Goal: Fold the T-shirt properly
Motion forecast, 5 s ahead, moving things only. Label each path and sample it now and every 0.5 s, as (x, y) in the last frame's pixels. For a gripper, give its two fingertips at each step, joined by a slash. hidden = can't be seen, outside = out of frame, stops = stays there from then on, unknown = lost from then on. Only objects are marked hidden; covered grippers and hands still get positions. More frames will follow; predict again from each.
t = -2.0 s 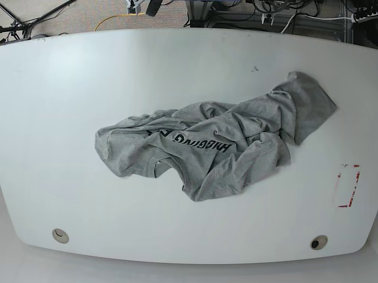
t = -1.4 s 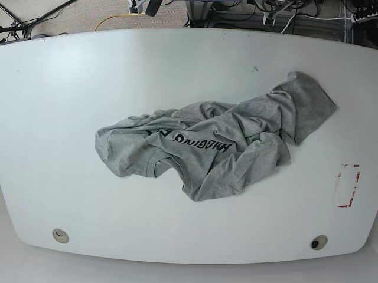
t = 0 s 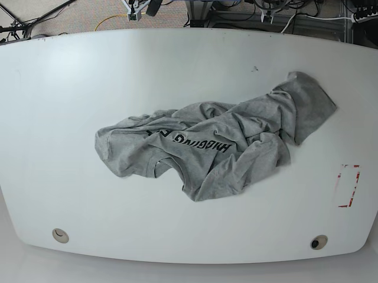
robot's left gripper: (273, 7)/(254, 3) (275, 2)/outside outside outside (303, 8)/outside (309, 35)/(274, 25) (313, 62)/(278, 55) (353, 85)/(321, 91) (352, 96)/(325, 106) (347, 92)/(324, 106) (341, 96)/(318, 109)
robot's right gripper: (151, 4)/(148, 4) outside outside outside (131, 1)/(126, 2) (129, 42)/(123, 42) (134, 67)/(121, 69) (135, 84)/(121, 86) (142, 87)/(129, 89) (140, 85)/(127, 87) (142, 84)/(128, 86)

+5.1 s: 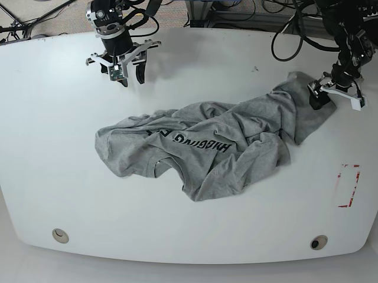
robot's left gripper: (341, 96)/(318, 110) (329, 103)/(305, 113) (317, 110)/(311, 113) (313, 110)/(313, 110) (320, 105)/(319, 105) (321, 102)/(320, 103) (321, 100)/(320, 100) (321, 98)/(320, 98) stops
robot's right gripper: (141, 84)/(128, 86) (141, 84)/(128, 86) (141, 84)/(128, 87) (123, 102)/(110, 104) (116, 163)/(103, 164) (154, 178)/(138, 183) (180, 185)/(164, 191) (192, 191)/(172, 194) (194, 195)/(176, 196) (192, 187)/(179, 187) (188, 197)/(187, 197)

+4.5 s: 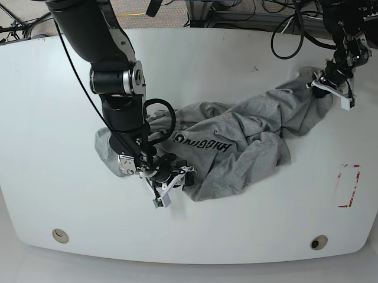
grey T-shirt with black lettering: (217, 139) (218, 135) (219, 132) (220, 129) (221, 131) (219, 131) (217, 130) (217, 130) (217, 130) (217, 130) (213, 132)
robot's left gripper: (321, 98)/(320, 98) (323, 98)/(323, 98) (332, 100)/(332, 100) (334, 102)/(333, 102) (334, 102)/(333, 102) (333, 102)/(333, 102) (330, 103)/(329, 103) stops
robot's right gripper: (192, 187)/(179, 187) (188, 197)/(187, 197) (161, 178)/(160, 178) (160, 160)/(156, 161) (169, 170)/(153, 172) (157, 170)/(141, 171) (152, 171)/(136, 173) (148, 172)/(133, 172) (169, 169)/(154, 171) (159, 168)/(157, 169) (143, 175)/(141, 176)

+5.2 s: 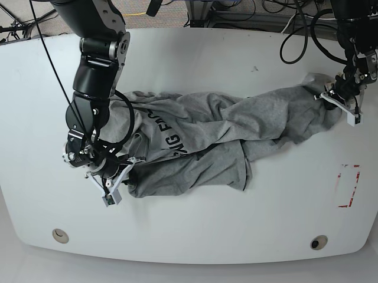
grey T-shirt with black lettering: (210, 133) (213, 157) (220, 187) (240, 241) (233, 242) (218, 181) (211, 151) (208, 139) (205, 129) (204, 123) (204, 123)
robot's left gripper: (330, 111)/(329, 111) (337, 163)/(336, 163) (367, 227)/(366, 227) outside outside (362, 193)/(361, 193) (352, 126)/(351, 126) (355, 110)/(354, 110) (353, 104)/(352, 105) (353, 103)/(352, 103) (352, 99)/(351, 99)
robot's right gripper: (136, 181)/(134, 182) (122, 212)/(120, 213) (113, 272)/(111, 273) outside outside (94, 187)/(91, 188) (94, 126)/(92, 127) (92, 102)/(90, 102) (94, 84)/(92, 85) (110, 70)/(88, 74) (92, 95)/(70, 97)

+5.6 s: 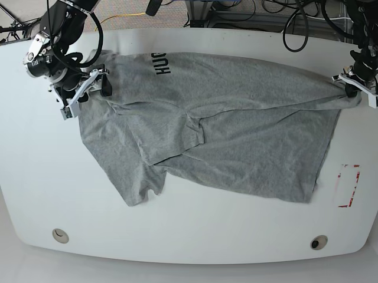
grey T-shirt with black lettering: (204, 123) (204, 123) (204, 121) (203, 115) (202, 110) stops
robot's left gripper: (353, 100)/(352, 100) (353, 100)/(352, 100) (353, 105)/(352, 105) (355, 110)/(355, 110) (350, 127)/(350, 127) (350, 121)/(345, 121) (362, 139)/(334, 138) (353, 132)/(325, 129) (351, 128)/(323, 126) stops
robot's right gripper: (107, 97)/(86, 101) (107, 97)/(91, 100) (99, 87)/(98, 87) (94, 64)/(93, 64) (98, 44)/(97, 44) (100, 46)/(95, 47) (106, 49)/(87, 51) (105, 70)/(86, 72) (92, 108)/(69, 109) (93, 119)/(73, 118) (106, 123)/(91, 122)

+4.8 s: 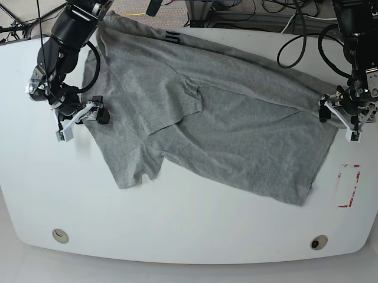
grey T-shirt with black lettering: (201, 110) (200, 111) (197, 113) (197, 113) (197, 113) (197, 114) (197, 121) (198, 129) (196, 123) (195, 120) (195, 120)
robot's left gripper: (352, 128)/(324, 125) (351, 127)/(324, 125) (351, 127)/(323, 125) (350, 127)/(323, 125) (332, 151)/(316, 151) (317, 145)/(315, 144) (314, 123)/(312, 123) (311, 109)/(308, 109) (310, 102)/(308, 102) (326, 111)/(311, 108) (334, 123)/(315, 120)
robot's right gripper: (105, 123)/(86, 122) (94, 124)/(91, 124) (91, 143)/(89, 144) (92, 147)/(72, 153) (93, 132)/(80, 136) (107, 97)/(104, 98) (106, 101)/(106, 101) (102, 118)/(101, 119) (98, 116)/(97, 117) (88, 129)/(73, 134) (94, 152)/(81, 154)

